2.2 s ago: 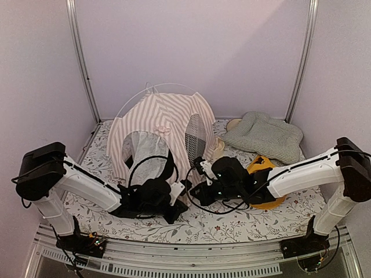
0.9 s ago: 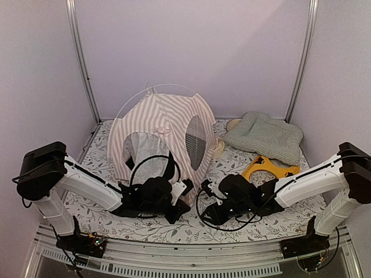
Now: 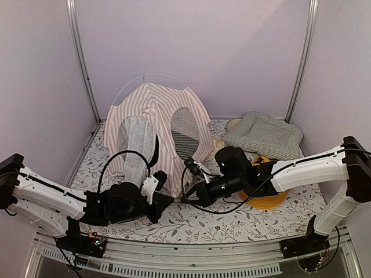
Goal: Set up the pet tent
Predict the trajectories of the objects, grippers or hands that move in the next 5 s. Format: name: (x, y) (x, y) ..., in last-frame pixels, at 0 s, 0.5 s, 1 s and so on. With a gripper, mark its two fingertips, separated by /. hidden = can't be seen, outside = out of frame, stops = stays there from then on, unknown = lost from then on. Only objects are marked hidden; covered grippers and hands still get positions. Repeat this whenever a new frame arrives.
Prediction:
pink striped pet tent: (158, 136) (155, 127) (176, 102) (176, 102) (174, 104) (174, 104) (171, 105) (167, 109) (165, 112) stops
robot's left gripper: (173, 201)/(173, 201) (167, 197)/(167, 197) (163, 214)/(163, 214) (142, 159)/(153, 164) (159, 131)/(171, 138) (165, 131)/(172, 136) (166, 136)/(166, 136) (161, 155)/(161, 155) (163, 164)/(163, 164) (164, 170)/(164, 170) (163, 170)/(163, 170)
robot's right gripper: (182, 199)/(182, 199) (167, 184)/(167, 184) (168, 142)/(168, 142) (168, 150)/(168, 150) (167, 152)/(167, 152) (167, 151)/(167, 151) (166, 148)/(166, 148) (160, 143)/(160, 143) (158, 141)/(158, 141) (160, 138)/(160, 138) (161, 139)/(161, 139)

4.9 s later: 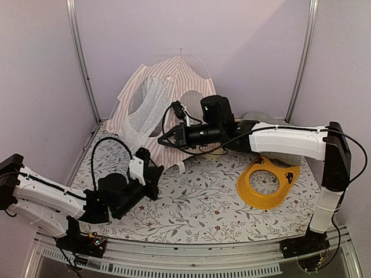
robot's left gripper: (163, 170)/(163, 170) (163, 171)/(163, 171) (163, 170)/(163, 170) (163, 170)/(163, 170) (163, 171)/(163, 171) (162, 172)/(162, 172) (162, 173)/(162, 173) (161, 174)/(161, 174) (160, 177)/(160, 177) (157, 177)/(158, 177) (152, 180)/(156, 184)
robot's right gripper: (161, 139)/(161, 139) (161, 138)/(161, 138) (162, 138)/(162, 138) (162, 138)/(163, 138) (162, 139)/(163, 139) (163, 141)/(163, 141) (162, 143)/(162, 143) (160, 145)/(161, 145) (156, 148)/(157, 148) (156, 148)/(156, 148) (162, 140)/(162, 140)

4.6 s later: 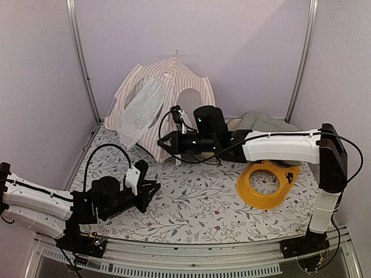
pink striped pet tent: (162, 109) (169, 106) (168, 118) (167, 130) (166, 142) (166, 142) (166, 142) (163, 141) (149, 136) (127, 130) (112, 138)
robot's left gripper: (157, 182)/(160, 185) (148, 176)/(154, 179) (109, 133)/(120, 134) (91, 108)/(106, 107) (104, 99)/(116, 100) (113, 97)/(123, 101) (128, 93)/(136, 98) (141, 99)/(143, 100) (127, 87)/(127, 87) (96, 76)/(96, 76) (81, 83)/(81, 83)
robot's right gripper: (159, 143)/(159, 143) (160, 141)/(160, 141) (147, 163)/(147, 163) (174, 184)/(174, 183) (180, 190)/(187, 183) (178, 181)/(194, 168) (192, 164)/(212, 152) (197, 159)/(217, 148) (200, 156)/(220, 145) (207, 149)/(228, 144) (205, 155)/(226, 150)

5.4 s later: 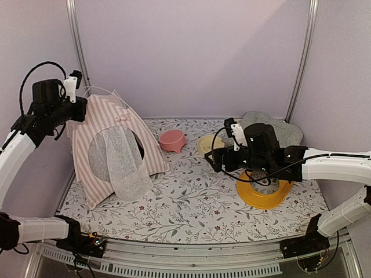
pink striped pet tent: (114, 149) (123, 150) (126, 152) (126, 152) (126, 152) (126, 152) (126, 151) (125, 146) stops
robot's left gripper: (85, 101)/(85, 101) (100, 105)/(100, 106) (90, 101)/(103, 104) (78, 89)/(98, 93) (121, 100)/(138, 112) (160, 147)/(176, 159) (148, 174)/(166, 179) (141, 156)/(159, 158) (150, 160)/(168, 166) (153, 160)/(171, 168) (153, 128)/(173, 134)
robot's right gripper: (205, 156)/(226, 151) (204, 157)/(225, 153) (215, 145)/(235, 145) (230, 139)/(250, 143) (243, 134)/(263, 140) (239, 128)/(258, 135) (238, 130)/(256, 135) (237, 136)/(255, 139) (237, 137)/(255, 140) (238, 138)/(254, 141) (236, 143)/(248, 145)

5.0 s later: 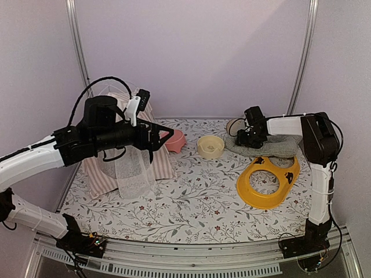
green checked cushion: (265, 140) (269, 137) (255, 153) (250, 158) (244, 163) (241, 166) (241, 166) (241, 166) (241, 166) (243, 164) (244, 167)
robot's left gripper: (153, 126)/(173, 132) (148, 114)/(168, 120) (157, 124)/(175, 131) (158, 143)/(175, 149) (170, 160)/(188, 167) (185, 158)/(203, 164) (196, 166)/(211, 171) (205, 171)/(210, 173) (207, 171)/(211, 173) (207, 160)/(219, 165) (219, 167)/(219, 168)
robot's right gripper: (236, 143)/(247, 145) (245, 134)/(245, 134) (234, 147)/(234, 147) (234, 154)/(255, 158) (267, 151)/(287, 160) (269, 154)/(288, 163) (266, 155)/(283, 164) (264, 156)/(279, 165) (266, 157)/(282, 165) (268, 150)/(284, 158) (269, 146)/(269, 146)

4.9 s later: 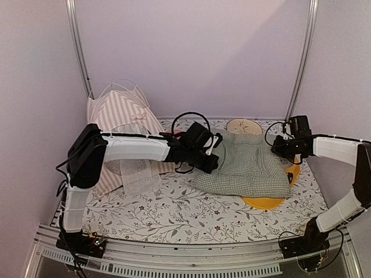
pink striped pet tent: (128, 141) (125, 142) (120, 145) stops
green checked cushion: (243, 165) (245, 173) (235, 187) (234, 189) (235, 191) (237, 193) (240, 195) (241, 196) (242, 195) (242, 194) (242, 191)
robot's left gripper: (216, 166)/(216, 166) (226, 190)/(235, 197) (211, 174)/(227, 184) (175, 185)/(193, 192) (179, 189)/(191, 192) (202, 183)/(202, 183) (208, 180)/(208, 180) (211, 177)/(211, 177) (211, 175)/(214, 175) (197, 166)/(212, 166) (149, 170)/(168, 170)
robot's right gripper: (271, 149)/(272, 149) (242, 148)/(242, 148) (241, 153)/(247, 154) (236, 144)/(252, 144) (233, 149)/(238, 149) (221, 154)/(221, 153) (210, 179)/(215, 178) (210, 183)/(219, 179) (218, 183)/(219, 183) (218, 180)/(218, 180) (219, 174)/(219, 174)

